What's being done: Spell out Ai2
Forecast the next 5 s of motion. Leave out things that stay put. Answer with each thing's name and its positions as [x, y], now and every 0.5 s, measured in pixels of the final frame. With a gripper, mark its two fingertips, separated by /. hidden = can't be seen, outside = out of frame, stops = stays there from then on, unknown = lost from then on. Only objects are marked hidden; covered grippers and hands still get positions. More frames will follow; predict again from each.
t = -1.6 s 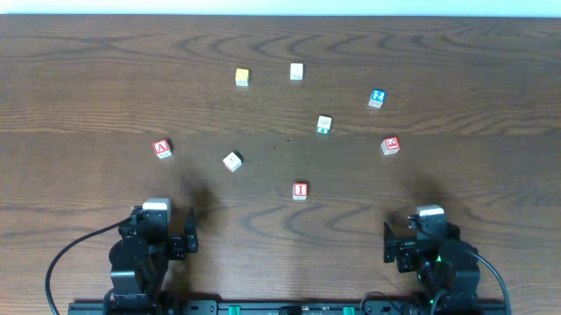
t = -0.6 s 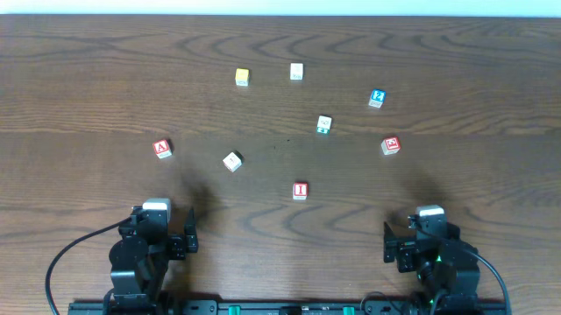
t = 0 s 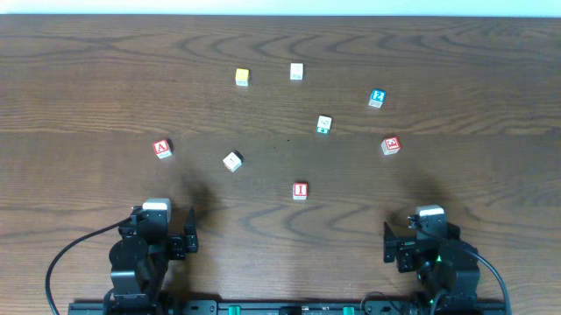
robot's right gripper: [386, 224]/[431, 218] [385, 216]/[430, 209] [373, 196]/[400, 197] [374, 171]/[397, 167] [332, 140]/[364, 136] [288, 184]/[323, 169] [289, 192]/[317, 188] [292, 190]/[306, 189] [296, 188]/[307, 188] [283, 112]/[295, 111] [278, 130]/[289, 130]

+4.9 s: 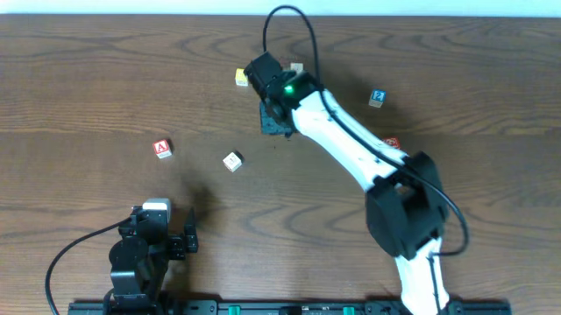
blue number 2 block: [377, 98] [377, 98] [377, 98] [377, 98] [377, 98] [377, 98] [376, 98] [374, 97] [373, 97] [364, 79] [325, 99]
robot's right gripper: [279, 124]/[290, 123] [277, 132]/[287, 133] [284, 137]/[294, 138] [283, 136]/[296, 138] [278, 135]/[303, 137] [296, 58]/[338, 59] [368, 70]/[403, 79] [360, 96]/[387, 102] [370, 96]/[379, 98] [363, 80]/[372, 83] [294, 92]/[304, 91]

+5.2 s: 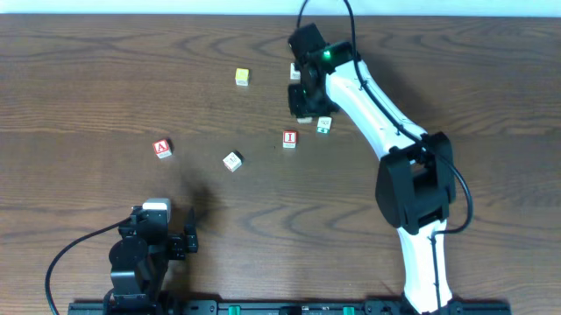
blue number 2 block: [304, 113] [318, 122] [320, 128] [317, 132] [314, 137] [310, 138] stops
white block with green side: [323, 124] [335, 124] hidden hidden hidden hidden hidden hidden [340, 123] hidden [340, 123]
robot's left gripper: [148, 209]/[191, 211] [148, 209]/[191, 211] [148, 209]/[191, 211] [148, 209]/[191, 211] [148, 209]/[191, 211] [148, 209]/[191, 211] [148, 209]/[191, 211] [148, 209]/[191, 211] [148, 209]/[191, 211] [156, 204]/[195, 201] [172, 200]/[205, 195]
robot's right gripper: [301, 116]/[311, 115] [311, 129]/[320, 129] [312, 138]/[322, 138] [311, 138]/[321, 139] [310, 139]/[319, 139] [305, 140]/[317, 141] [301, 135]/[319, 136] [308, 84]/[329, 85] [320, 114]/[336, 112] [360, 147]/[391, 142] [359, 182]/[399, 176]

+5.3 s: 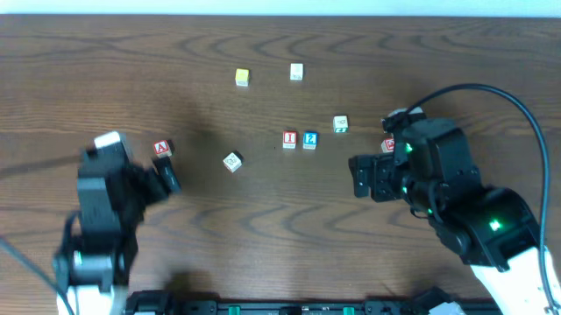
robot's left gripper: [121, 172]/[165, 156] [140, 147]/[179, 135] [146, 156]/[182, 143] [145, 155]/[172, 142] [152, 154]/[170, 145] [155, 152]/[166, 147] [160, 136]/[170, 132] [244, 113]/[254, 114] [257, 132]/[267, 133] [262, 138]/[272, 139] [259, 139]/[275, 139]
robot's right gripper: [351, 162]/[398, 156] [358, 145]/[407, 144] [367, 142]/[415, 143] [368, 139]/[416, 140] [368, 136]/[417, 138] [367, 134]/[417, 135] [367, 129]/[417, 131] [376, 127]/[427, 129] [380, 130]/[431, 133] [379, 129]/[429, 132] [378, 127]/[428, 129]

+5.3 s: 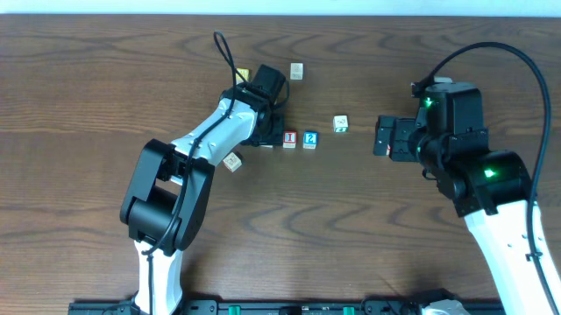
red letter A block: [267, 137] [267, 137] [267, 137] [267, 137] [267, 138] [269, 139] [274, 140] [277, 142] stops
robot's left gripper: [258, 137]/[277, 138] [254, 90]/[256, 90] [249, 133]/[250, 133] [251, 129]/[252, 129] [256, 134]/[256, 134] [264, 137]/[265, 136] [265, 137]/[266, 137] [269, 140]/[270, 140] [262, 138]/[262, 138] [230, 98]/[230, 98] [199, 150]/[200, 150]
robot's right gripper: [378, 126]/[428, 128] [377, 121]/[378, 121] [337, 144]/[337, 144] [330, 145]/[330, 145] [327, 144]/[327, 144] [318, 142]/[318, 142] [315, 140]/[315, 140] [312, 140]/[312, 140] [316, 142]/[316, 142] [337, 107]/[337, 107] [387, 154]/[387, 154]

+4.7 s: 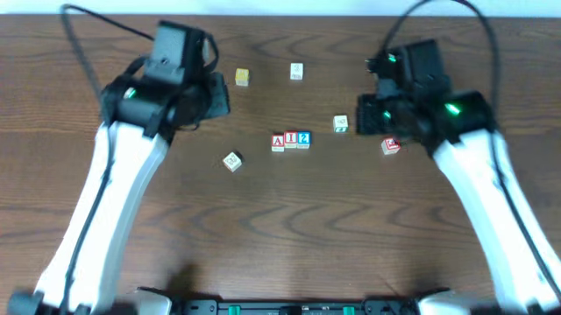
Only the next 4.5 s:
robot's left gripper: [213, 98]/[214, 98] [184, 170]/[204, 169] [168, 184]/[215, 181] [162, 186]/[209, 183] [104, 209]/[155, 198] [125, 212]/[169, 202] [135, 218]/[176, 208] stops
robot's right gripper: [361, 114]/[361, 114] [386, 185]/[410, 182] [378, 201]/[430, 193] [378, 201]/[430, 193] [378, 201]/[430, 193] [378, 201]/[430, 193] [378, 201]/[430, 193] [378, 201]/[430, 193] [378, 201]/[430, 193] [399, 194]/[452, 183]

